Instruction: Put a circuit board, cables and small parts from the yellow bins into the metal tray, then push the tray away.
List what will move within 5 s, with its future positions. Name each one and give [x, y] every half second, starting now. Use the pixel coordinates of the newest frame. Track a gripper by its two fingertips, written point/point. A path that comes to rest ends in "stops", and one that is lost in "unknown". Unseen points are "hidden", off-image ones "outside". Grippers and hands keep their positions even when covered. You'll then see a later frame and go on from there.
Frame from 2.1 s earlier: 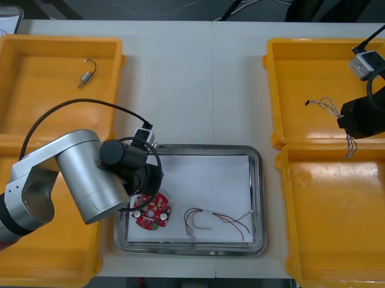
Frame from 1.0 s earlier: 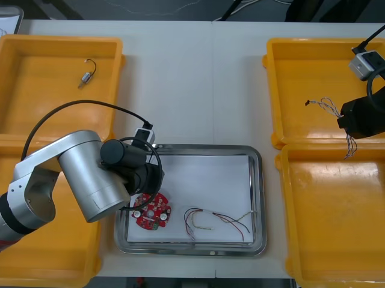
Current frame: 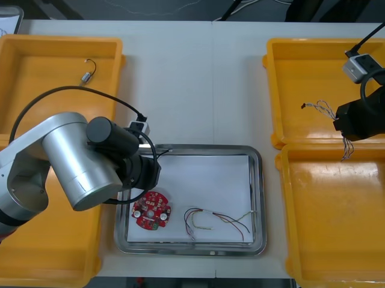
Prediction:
twisted black and white cable: [335, 124] [315, 128] [288, 136] [257, 149] [229, 166] [216, 174] [211, 179] [212, 181] stops
robot's left gripper: [154, 176]/[135, 173] [138, 152]/[117, 152] [96, 117]/[74, 121] [75, 95]/[55, 96] [71, 74]/[52, 75] [85, 66]/[67, 64] [94, 73]/[78, 68] [89, 70]/[73, 65] [93, 71]/[76, 66] [96, 75]/[80, 71] [96, 79]/[80, 75]
robot's right gripper: [336, 127]/[336, 127] [316, 130]/[316, 130] [293, 136]/[293, 135] [256, 152]/[257, 151] [226, 168]/[226, 167] [218, 169]/[218, 169] [213, 176]/[213, 176] [213, 183]/[213, 165] [218, 178]/[218, 160] [229, 164]/[235, 146] [244, 130]/[260, 118]

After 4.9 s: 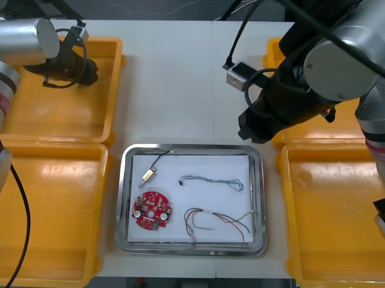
small silver motor with black lead: [88, 75] [88, 75] hidden hidden hidden [80, 82] [66, 86] [55, 89] hidden hidden hidden
robot's left gripper: [96, 78]/[80, 74] [94, 79]/[82, 76] [94, 80]/[85, 78] [92, 80]/[87, 79] [99, 88]/[95, 87] [80, 87]/[76, 86] [62, 93]/[58, 91] [62, 95]/[57, 93] [92, 113]/[86, 111] [120, 137]/[115, 135] [141, 148]/[135, 146]
robot's right gripper: [241, 137]/[255, 123] [264, 113]/[284, 107] [300, 102]/[321, 102] [326, 105]/[348, 105] [347, 114]/[370, 116] [361, 134]/[384, 138] [364, 150]/outside stops

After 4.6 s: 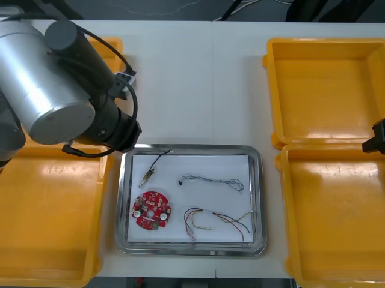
small silver motor with black lead: hidden hidden [146, 150] [150, 155] [155, 163] [162, 168] [163, 171] [163, 173] hidden hidden hidden
robot's left gripper: [125, 139]/[119, 137] [144, 149]/[138, 147] [152, 158]/[146, 156] [153, 165]/[147, 163] [158, 169]/[153, 167] [165, 173]/[159, 171] [168, 175]/[163, 173] [167, 177]/[162, 175] [171, 178]/[159, 174] [175, 179]/[157, 173] [172, 182]/[154, 175]

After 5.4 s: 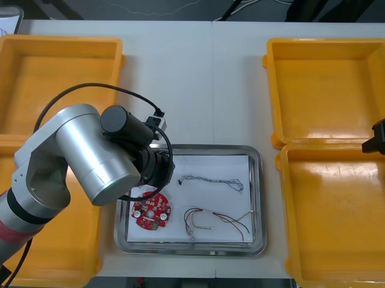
robot's left gripper: [166, 173]/[148, 168] [146, 152]/[125, 149] [94, 138]/[72, 136] [63, 130]/[39, 131] [37, 143]/[13, 142] [25, 146]/outside [24, 151]/outside [25, 152]/outside stops
robot's right gripper: [364, 150]/outside [364, 150]/outside [363, 150]/outside [360, 150]/[382, 152] [344, 153]/[366, 153] [314, 173]/[334, 166] [276, 187]/[291, 174] [247, 199]/[259, 180] [219, 221]/[227, 199] [206, 236]/[213, 214] [200, 250]/[204, 227]

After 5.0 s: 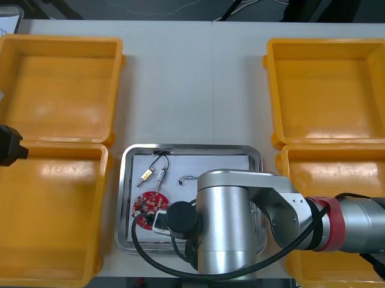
robot's right gripper: [200, 250]/[204, 227] [194, 254]/[198, 231] [191, 255]/[195, 233] [191, 255]/[194, 232] [189, 256]/[193, 233] [188, 256]/[192, 234] [190, 261]/[194, 238] [191, 268]/[195, 245] [193, 269]/[196, 246] [191, 268]/[194, 245] [191, 265]/[194, 244]

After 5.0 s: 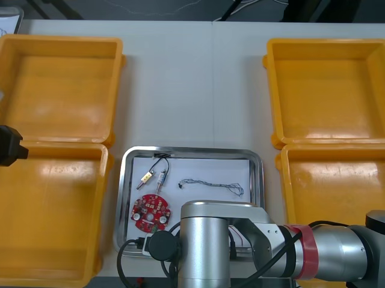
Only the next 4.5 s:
small gold motor with black lead: [149, 174] [154, 168] [152, 165] [152, 156] [154, 143] [153, 128] [152, 116] [153, 102] [154, 88] [155, 74]
small silver motor with black lead: [162, 176] [167, 170] [165, 167] [165, 158] [167, 145] [165, 129] [165, 117] [165, 103] [165, 88] [166, 73]
twisted black and white cable: [213, 186] [217, 185] [215, 182] [215, 172] [216, 158] [214, 138] [212, 125] [212, 110] [212, 94] [213, 77]
metal tray lined with white paper: [190, 203] [193, 201] [191, 198] [190, 188] [192, 172] [192, 152] [190, 139] [191, 123] [193, 106] [195, 90]
round red circuit board: [150, 214] [153, 207] [151, 203] [152, 194] [154, 179] [155, 163] [154, 150] [155, 134] [158, 119] [160, 103]
red, black and yellow wire harness: [212, 225] [212, 225] [211, 221] [211, 210] [213, 195] [214, 172] [211, 159] [212, 141] [215, 123] [218, 106]
robot's right gripper: [191, 265]/[194, 244] [188, 257]/[189, 249] [188, 253]/[189, 245] [187, 245]/[189, 237] [191, 225]/[192, 218] [195, 204]/[195, 197] [192, 189]/[193, 182] [195, 172]/[195, 166] [195, 155]/[196, 150] [200, 132]/[200, 127]

